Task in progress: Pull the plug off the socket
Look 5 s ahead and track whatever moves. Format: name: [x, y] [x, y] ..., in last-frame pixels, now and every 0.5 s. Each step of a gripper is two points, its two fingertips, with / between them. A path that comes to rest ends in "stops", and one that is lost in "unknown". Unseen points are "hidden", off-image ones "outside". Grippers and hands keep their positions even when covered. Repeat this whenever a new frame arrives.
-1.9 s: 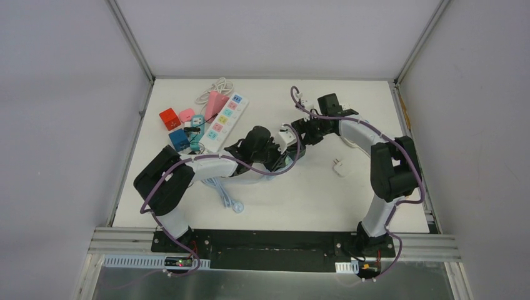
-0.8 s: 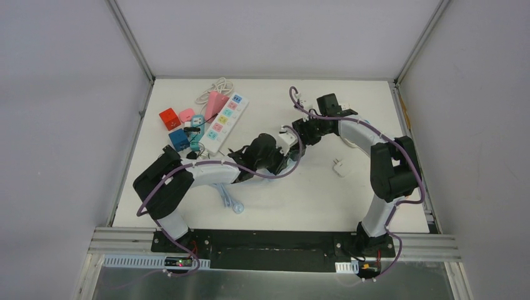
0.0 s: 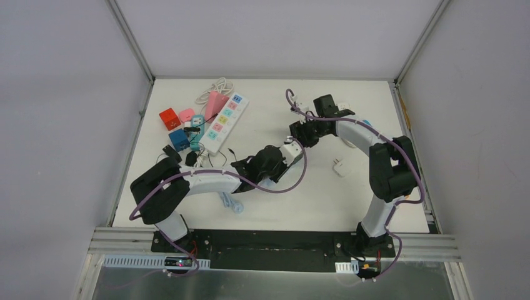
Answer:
light green plug: hidden [291, 164] hidden [277, 172] [278, 172] [289, 164] [294, 163] [294, 163] [297, 163] [310, 162] [324, 155]
robot's left gripper: [284, 165]/[287, 169] [289, 160]/[292, 164] [284, 158]/[288, 162] [276, 171]/[279, 175] [278, 168]/[282, 169] [289, 163]/[292, 162] [294, 161]/[297, 159] [293, 160]/[299, 158] [280, 157]/[295, 153] [261, 157]/[279, 160] [253, 163]/[273, 168]
robot's right gripper: [289, 152]/[298, 147] [289, 152]/[297, 147] [288, 153]/[298, 147] [295, 148]/[308, 141] [304, 163]/[309, 149] [300, 167]/[305, 147] [292, 170]/[297, 151] [292, 170]/[295, 159] [297, 168]/[298, 161] [311, 167]/[312, 159] [324, 161]/[327, 154]

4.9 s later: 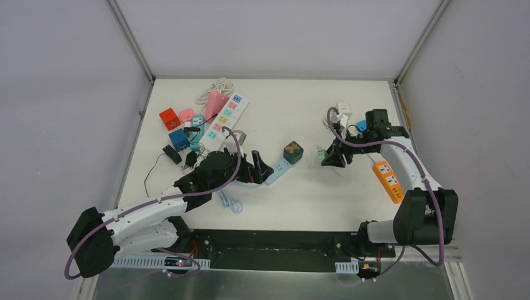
light green plug: [323, 155] [334, 153] hidden [348, 155] stops
robot's left gripper: [255, 163]/[273, 168] [249, 164]/[268, 170] [247, 166]/[266, 171] [246, 166]/[265, 171] [246, 167]/[266, 173] [246, 167]/[265, 174] [245, 168]/[265, 176] [245, 169]/[265, 177] [244, 171]/[264, 180] stops
robot's right gripper: [323, 162]/[325, 155] [331, 158]/[335, 153] [340, 156]/[346, 153] [346, 157]/[354, 154] [344, 156]/[358, 150] [339, 150]/[352, 142] [334, 150]/[346, 141] [332, 149]/[343, 140] [329, 150]/[339, 141] [315, 158]/[323, 147] [304, 165]/[312, 153]

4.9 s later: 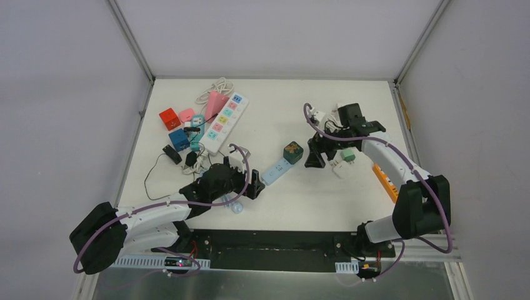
robot's left gripper: [247, 173]/[265, 183] [246, 171]/[263, 185] [248, 171]/[265, 187] [257, 166]/[273, 183] [268, 166]/[278, 180] [271, 170]/[276, 178] stops
robot's right gripper: [305, 165]/[313, 153] [296, 162]/[307, 150] [287, 155]/[300, 144] [289, 156]/[298, 148] [288, 156]/[298, 148] [287, 157]/[297, 149] [289, 155]/[298, 148] [285, 159]/[295, 150] stops

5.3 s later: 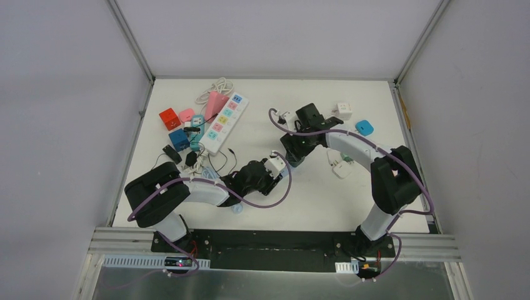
robot's right gripper: [290, 160]/[299, 152] [290, 159]/[299, 151] [291, 159]/[300, 151] [293, 160]/[302, 151] [294, 161]/[303, 152] [294, 161]/[302, 152] [294, 161]/[302, 152] [294, 161]/[302, 151] [297, 159]/[306, 151] [295, 161]/[304, 150] [300, 157]/[309, 150]

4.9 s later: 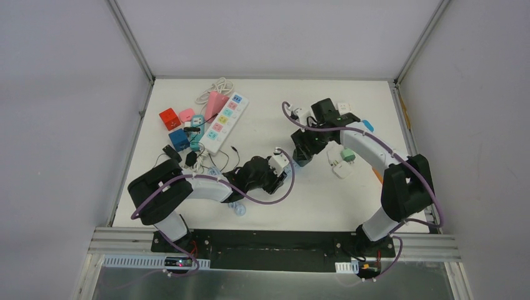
robot's left gripper: [273, 172]/[279, 179] [273, 172]/[279, 179] [275, 171]/[281, 178] [275, 171]/[281, 178] [267, 167]/[281, 181] [273, 167]/[285, 184] [279, 165]/[289, 181] [283, 167]/[288, 175] stops

